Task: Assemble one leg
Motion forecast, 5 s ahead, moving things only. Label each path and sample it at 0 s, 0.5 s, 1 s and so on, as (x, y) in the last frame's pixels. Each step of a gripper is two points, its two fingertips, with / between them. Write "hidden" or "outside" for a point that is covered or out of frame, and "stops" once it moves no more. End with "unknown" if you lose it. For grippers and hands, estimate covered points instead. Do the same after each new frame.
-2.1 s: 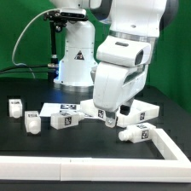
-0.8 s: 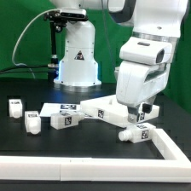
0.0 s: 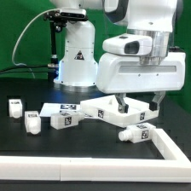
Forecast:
white table leg: (138, 132) (138, 132) (138, 132) (138, 132) (135, 129) (117, 110) (100, 94) (81, 95) (59, 95) (48, 99) (42, 108)
gripper: (126, 113)/(151, 110) (128, 112)/(158, 111) (122, 118)/(149, 123) (124, 123)/(147, 131) (126, 130)/(144, 137) (117, 120)/(128, 122) (94, 95)/(104, 96) (78, 93)/(88, 94) (58, 95)/(67, 96) (41, 99)/(49, 100) (36, 107)/(44, 109)

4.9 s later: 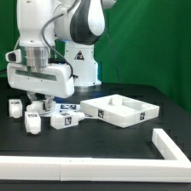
white table leg: (42, 107) (41, 109) (44, 109) stops
white square tabletop: (120, 110) (120, 110) (120, 110) (120, 110) (120, 110) (120, 110) (120, 110) (120, 110) (121, 108) (124, 95) (127, 82)
gripper: (36, 107)/(44, 109) (36, 108)/(44, 110) (46, 97)/(64, 100) (67, 91)/(87, 93) (75, 92)/(101, 92) (79, 97)/(102, 95) (92, 106)/(109, 103) (95, 110)/(112, 106) (104, 116)/(114, 114) (105, 104)/(107, 103) (90, 81)/(92, 81)

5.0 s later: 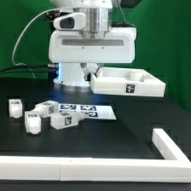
white square tabletop: (127, 82) (125, 88) (125, 95) (124, 103) (122, 118) (116, 135) (119, 144) (121, 147) (122, 147) (124, 147) (126, 147)
gripper: (90, 81)/(92, 81) (86, 89)/(89, 89) (87, 90)/(90, 90) (78, 102)/(81, 102) (79, 108)/(82, 108) (73, 131)/(76, 131) (75, 141)/(77, 141) (74, 143)/(77, 143) (82, 149)/(84, 149) (79, 143)/(85, 143) (61, 111)/(86, 119)

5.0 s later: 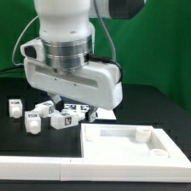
white table leg: (67, 120) (67, 120) (67, 120) (67, 120) (67, 120) (67, 120) (67, 120) (67, 120) (69, 117) (84, 103) (97, 91)
gripper: (61, 111)/(86, 119) (58, 108)/(81, 118) (51, 93)/(71, 102) (55, 98)/(70, 108) (53, 101)/(69, 111) (51, 102)/(65, 111) (52, 106)/(65, 115) (56, 110)/(68, 121) (59, 113)/(66, 120) (75, 102)/(81, 107) (91, 91)/(98, 95)

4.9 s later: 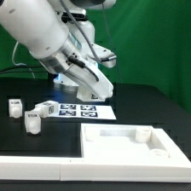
white table leg: (94, 93) (107, 82) (115, 83) (126, 89) (136, 95) (147, 100) (157, 104) (162, 107) (164, 113) (163, 122) (164, 128)
gripper: (89, 90)/(96, 95) (102, 79)/(112, 82) (111, 80)/(122, 81) (123, 85)/(137, 86) (138, 90)/(153, 90) (136, 96)/(152, 97) (146, 101)/(162, 102) (157, 99)/(173, 99) (155, 105)/(171, 106) (154, 119)/(169, 120) (155, 122)/(171, 123)

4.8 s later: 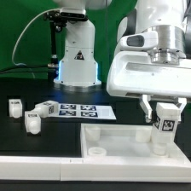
white square tabletop: (126, 147) (125, 146) (124, 146) (125, 146) (125, 146) (125, 146) (125, 146) (125, 146) (125, 146) (123, 145) (122, 145)
white table leg: (165, 127) (164, 130) (163, 132) (163, 134) (164, 134) (164, 134) (163, 133) (163, 134) (163, 134) (159, 134) (157, 133)
gripper: (156, 121)/(172, 122) (156, 123)/(172, 124) (155, 125)/(171, 127) (154, 128)/(169, 129) (148, 127)/(174, 130) (149, 115)/(185, 118) (137, 114)/(173, 116) (140, 111)/(176, 114) (142, 118)/(179, 121) (148, 120)/(172, 123) (153, 120)/(168, 124)

